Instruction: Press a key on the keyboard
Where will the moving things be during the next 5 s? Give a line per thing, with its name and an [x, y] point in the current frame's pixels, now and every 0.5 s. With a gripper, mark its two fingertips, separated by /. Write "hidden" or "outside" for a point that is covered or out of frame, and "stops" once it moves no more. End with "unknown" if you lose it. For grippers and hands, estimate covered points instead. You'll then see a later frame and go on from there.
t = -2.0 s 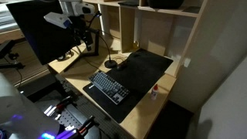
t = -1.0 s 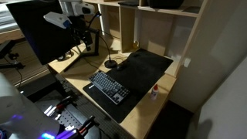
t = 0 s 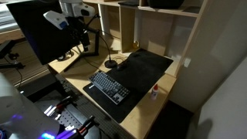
gripper: [87, 51]/[79, 44] [92, 54]/[85, 47] [106, 78]/[104, 69] [106, 79]/[104, 69] [95, 82]/[98, 73] [94, 82]/[98, 73] [94, 82]/[98, 73] [88, 116]/[96, 103] [87, 125]/[98, 111] outside outside

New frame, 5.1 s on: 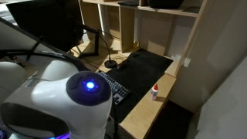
gripper: outside/[96, 135] [92, 132]/[106, 112] [99, 120]/[109, 102] [100, 112]/[108, 96] [104, 112]/[112, 99] [104, 113]/[112, 100] [107, 109]/[114, 98] stops

